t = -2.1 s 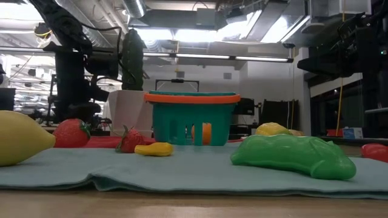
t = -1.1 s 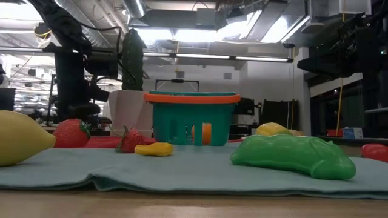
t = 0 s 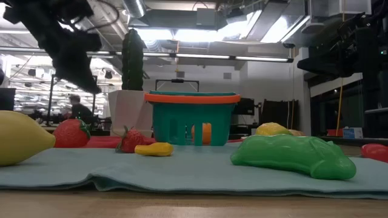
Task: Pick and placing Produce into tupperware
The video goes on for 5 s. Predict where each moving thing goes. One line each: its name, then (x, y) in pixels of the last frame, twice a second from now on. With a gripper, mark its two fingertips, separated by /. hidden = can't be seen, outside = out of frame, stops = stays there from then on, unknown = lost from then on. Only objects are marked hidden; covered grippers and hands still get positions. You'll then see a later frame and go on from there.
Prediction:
small red berry: hidden (110, 51) (112, 46) (124, 52) (139, 58) (156, 61) (172, 64) (180, 69) (180, 75) (182, 87) hidden
robot's left gripper: (96, 92)/(98, 91) (112, 54)/(111, 51) (114, 46)/(113, 43) (125, 56)/(124, 53) (143, 61)/(142, 59) (163, 57)/(162, 55) (177, 68)/(176, 67) (180, 75)/(179, 74) (180, 76)/(180, 75) (183, 94)/(183, 93) (189, 111)/(189, 111)

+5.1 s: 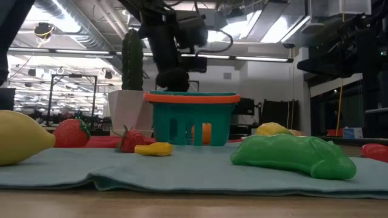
robot's left gripper: (186, 116)/(186, 116) (184, 121)/(184, 121) (185, 120)/(184, 123) (189, 98)/(189, 100) (174, 69)/(173, 68) (140, 68)/(137, 66) (117, 62)/(107, 57) (107, 61)/(97, 54) (127, 76)/(121, 69) (130, 91)/(119, 83) (135, 111)/(124, 108)

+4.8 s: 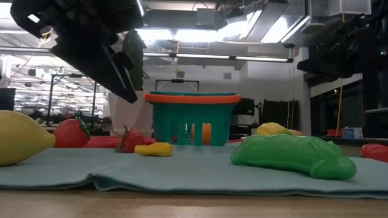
small strawberry with stem: (131, 140) (131, 140) (131, 140) (131, 140) (131, 140) (131, 140) (131, 140) (133, 140) (134, 140) (136, 110) (126, 67)
robot's left gripper: (135, 102)/(124, 96) (135, 120)/(126, 117) (122, 128)/(112, 126) (121, 132)/(111, 130) (118, 141)/(109, 139) (118, 140)/(110, 139) (119, 139)/(115, 138) (116, 139)/(116, 139) (117, 138)/(117, 138) (119, 115)/(119, 115) (109, 68)/(109, 68)

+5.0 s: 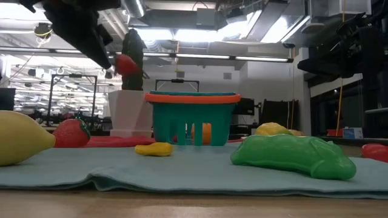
small strawberry with stem: (125, 65) (123, 54) (128, 45) (139, 50) (146, 54) (173, 58) (186, 66) (194, 75) (196, 85) hidden hidden
robot's left gripper: (108, 67)/(108, 67) (108, 59)/(108, 59) (117, 52)/(117, 52) (129, 59)/(129, 59) (137, 60)/(137, 60) (168, 64)/(168, 64) (183, 73)/(183, 73) (183, 72)/(183, 72) (185, 87)/(185, 87) (183, 110)/(183, 110) (183, 110)/(183, 110)

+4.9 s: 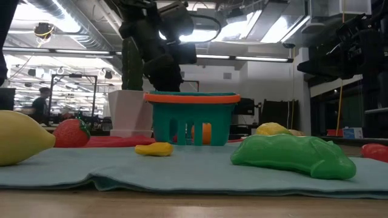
robot's left gripper: (183, 110)/(183, 110) (185, 101)/(184, 101) (160, 80)/(160, 79) (140, 75)/(140, 75) (125, 87)/(124, 86) (116, 97)/(111, 93) (95, 100)/(93, 94) (74, 87)/(76, 73) (57, 83)/(58, 63) (29, 85)/(35, 78) (58, 87)/(61, 86)

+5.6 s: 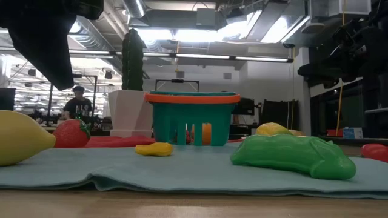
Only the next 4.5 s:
robot's left gripper: (66, 89)/(70, 88) (75, 90)/(80, 89) (71, 91)/(78, 87) (68, 110)/(78, 111) (70, 126)/(79, 128) (71, 126)/(81, 128) (70, 132)/(79, 137) (69, 137)/(78, 143) (68, 140)/(77, 146) (71, 139)/(80, 145)

